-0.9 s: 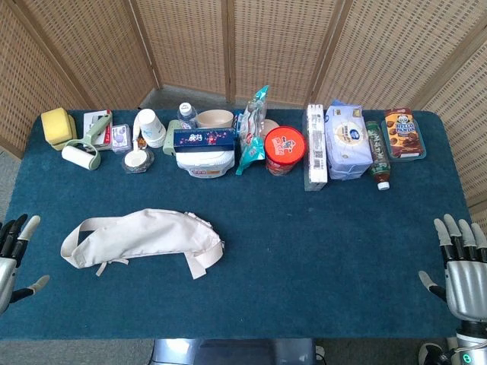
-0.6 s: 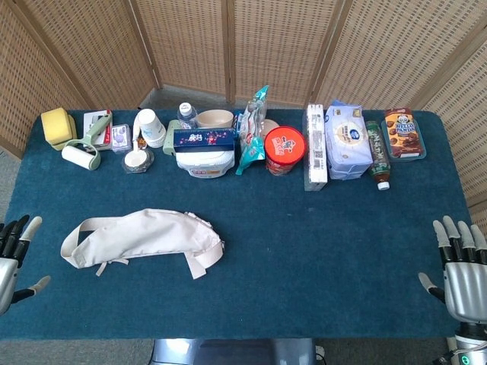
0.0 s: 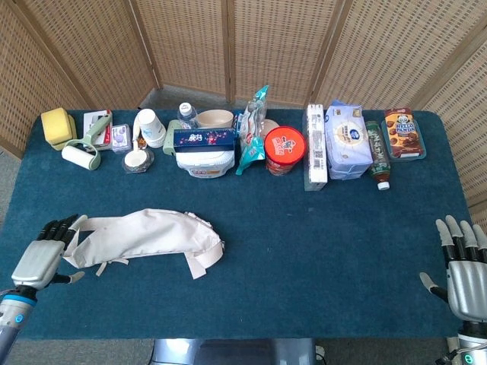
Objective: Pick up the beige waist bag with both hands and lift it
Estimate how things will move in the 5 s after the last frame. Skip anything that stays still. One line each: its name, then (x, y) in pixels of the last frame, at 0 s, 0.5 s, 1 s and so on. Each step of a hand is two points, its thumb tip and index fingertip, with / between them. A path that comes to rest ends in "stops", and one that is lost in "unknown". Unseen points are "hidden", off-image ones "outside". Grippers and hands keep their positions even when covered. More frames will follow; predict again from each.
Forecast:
beige waist bag: (148, 237) (148, 237) (150, 238) (172, 236) (200, 232) (223, 231) (244, 232) (246, 234) (250, 241) (255, 243) (272, 240)
left robot hand: (83, 274)/(86, 217) (110, 265)/(117, 212) (108, 258)/(108, 227) (137, 251)/(142, 218) (175, 245)/(187, 210) (207, 246)/(215, 211) (227, 253)/(237, 216) (248, 258)/(255, 222) (257, 267)/(265, 229) (260, 266)/(268, 222) (232, 259)/(254, 188)
right robot hand: (422, 274)/(438, 221) (422, 274)/(441, 221) (419, 275)/(435, 221) (387, 283)/(390, 227) (348, 282)/(343, 224) (324, 280)/(319, 220) (301, 274)/(299, 212) (277, 273)/(281, 208) (281, 263)/(281, 219) (290, 255)/(295, 224) (301, 252)/(306, 222)

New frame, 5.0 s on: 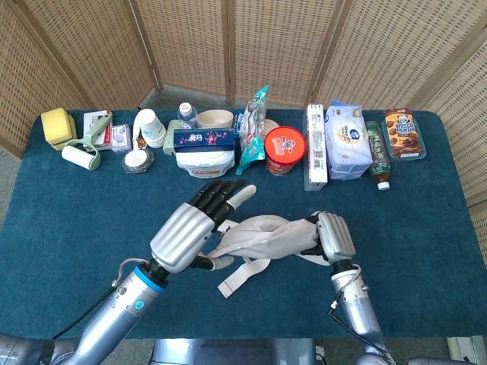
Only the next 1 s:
beige waist bag: (272, 240) (286, 237) (309, 232)
left robot hand: (232, 259)/(254, 188) (139, 232)/(146, 163) (79, 248)/(73, 184)
right robot hand: (301, 252)/(306, 222) (321, 241)/(319, 212) (336, 233)/(332, 202)

